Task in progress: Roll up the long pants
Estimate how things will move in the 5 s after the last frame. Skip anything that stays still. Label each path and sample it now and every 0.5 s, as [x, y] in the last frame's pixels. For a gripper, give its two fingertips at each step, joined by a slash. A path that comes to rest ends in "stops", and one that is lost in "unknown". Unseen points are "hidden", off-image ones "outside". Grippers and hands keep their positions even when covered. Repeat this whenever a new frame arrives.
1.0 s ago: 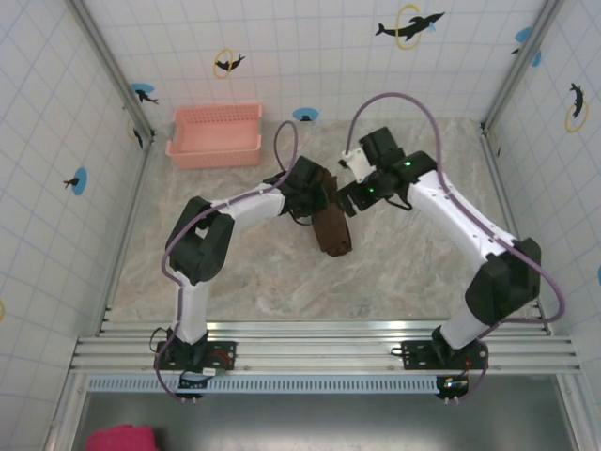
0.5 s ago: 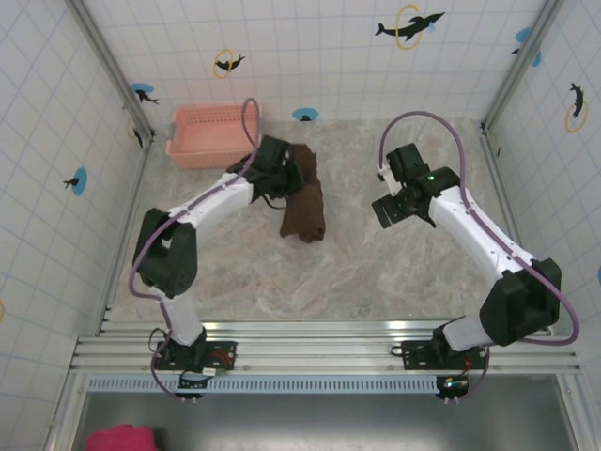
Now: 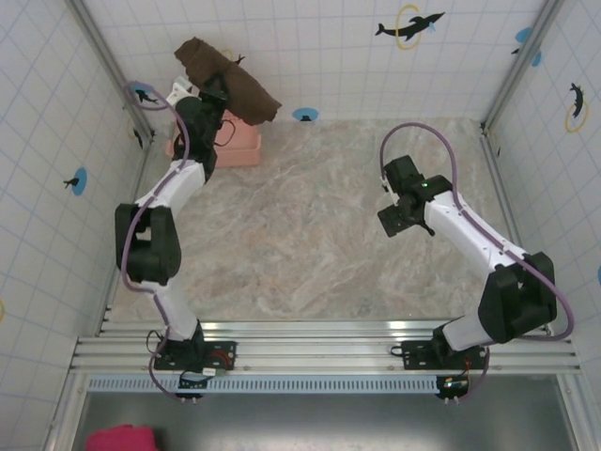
rolled brown pants: [228, 82] [224, 118] [217, 148] [218, 169] [206, 153] [200, 144] [198, 168] [196, 185] [195, 200] [194, 206] [194, 206]
pink plastic basket: [215, 137] [214, 137] [202, 160] [210, 173] [201, 170] [198, 170] [199, 172] [199, 184] [198, 199] [198, 205] [198, 205]
robot's left gripper: [219, 82]/[221, 76] [216, 120]/[215, 114] [205, 152]/[206, 145] [202, 168]/[206, 161] [192, 151]/[193, 144] [187, 136]/[186, 129] [183, 167]/[183, 160] [179, 198]/[184, 192] [173, 206]/[196, 187] [146, 143]/[166, 121] [131, 227]/[148, 207]
robot's right gripper: [391, 224]/[423, 209] [392, 244]/[423, 227] [374, 231]/[404, 214] [374, 246]/[402, 227] [372, 244]/[400, 226] [369, 246]/[397, 228] [373, 250]/[400, 232] [375, 246]/[403, 228] [378, 244]/[407, 227] [378, 243]/[407, 226] [394, 236]/[394, 236]

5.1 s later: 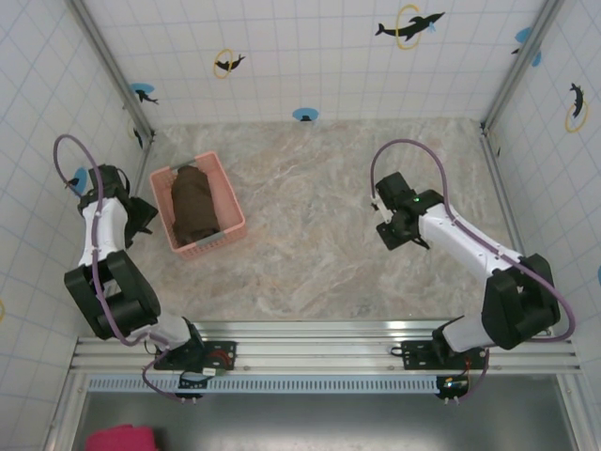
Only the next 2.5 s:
rolled brown pants: [194, 206] [203, 200] [239, 165] stops
pink plastic basket: [198, 205] [208, 195] [239, 163] stops
robot's left gripper: [131, 238]/[148, 217] [166, 250]/[181, 233] [197, 207]/[220, 188] [171, 231]/[204, 226] [188, 213]/[219, 215] [207, 202]/[237, 212]
robot's right gripper: [395, 235]/[395, 235] [399, 234]/[400, 233] [388, 236]/[419, 223] [404, 229]/[439, 220] [403, 208]/[436, 202] [401, 206]/[434, 200]

